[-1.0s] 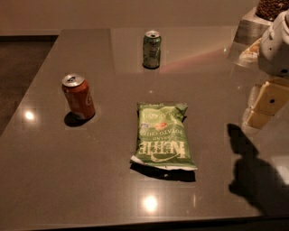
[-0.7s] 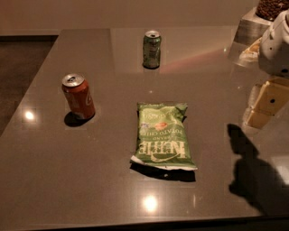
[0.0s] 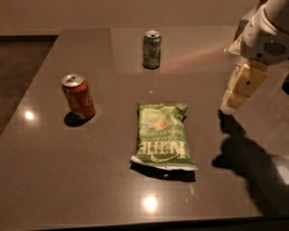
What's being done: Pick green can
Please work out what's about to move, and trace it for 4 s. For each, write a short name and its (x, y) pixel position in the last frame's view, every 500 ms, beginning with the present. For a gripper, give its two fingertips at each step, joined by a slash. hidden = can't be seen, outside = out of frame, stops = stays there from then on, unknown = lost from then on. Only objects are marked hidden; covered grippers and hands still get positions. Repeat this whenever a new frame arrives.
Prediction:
green soda can: (152, 50) (152, 50) (152, 50) (152, 50) (152, 50) (152, 50) (151, 49) (149, 48) (148, 40)
robot gripper: (227, 111)/(231, 88) (207, 92)/(213, 72) (186, 76)/(195, 58) (166, 64)/(177, 48) (149, 60)/(161, 45) (143, 58)/(155, 44) (141, 53)/(151, 41) (141, 46)/(148, 38) (140, 37)/(146, 29)

